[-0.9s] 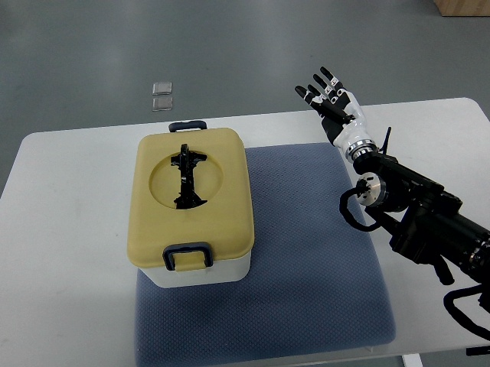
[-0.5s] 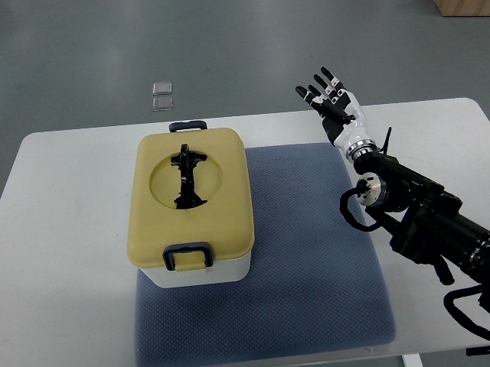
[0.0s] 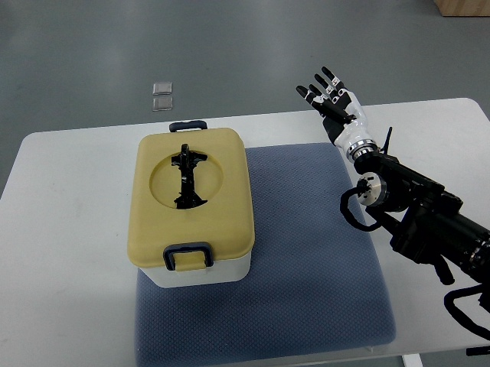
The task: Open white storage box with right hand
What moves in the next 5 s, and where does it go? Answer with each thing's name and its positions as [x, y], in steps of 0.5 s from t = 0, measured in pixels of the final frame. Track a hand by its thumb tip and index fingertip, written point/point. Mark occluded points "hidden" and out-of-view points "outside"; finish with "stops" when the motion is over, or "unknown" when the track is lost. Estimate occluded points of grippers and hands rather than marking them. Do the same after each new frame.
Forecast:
yellow lid with black handle: [191, 196] [191, 196] [191, 196] [191, 196] [191, 196] [191, 196] [191, 197] [190, 185] [202, 152] [284, 107] [316, 128]
white and black robot hand: [314, 102]/[298, 89] [322, 99]/[306, 86] [280, 120]/[240, 98] [238, 141]/[173, 110] [215, 172]/[140, 155] [196, 178]/[159, 182] [194, 176]/[175, 185] [198, 163]/[177, 172] [214, 127]/[191, 133] [303, 80]/[283, 82] [336, 107]/[317, 107]

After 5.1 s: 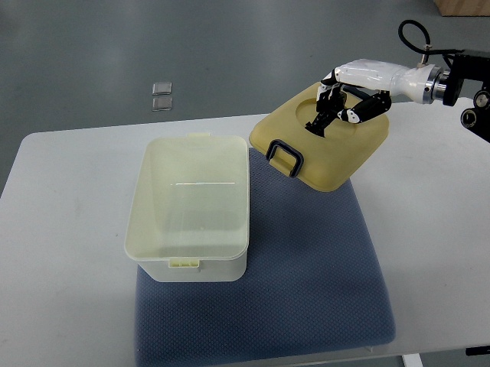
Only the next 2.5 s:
yellow lid with black handle: [320, 135] [318, 173] [315, 190] stops
white and black robot hand: [340, 115]/[322, 115] [335, 154]/[319, 153] [325, 176]/[291, 135] [329, 116]/[315, 68] [361, 102]/[343, 92] [348, 111]/[332, 99]

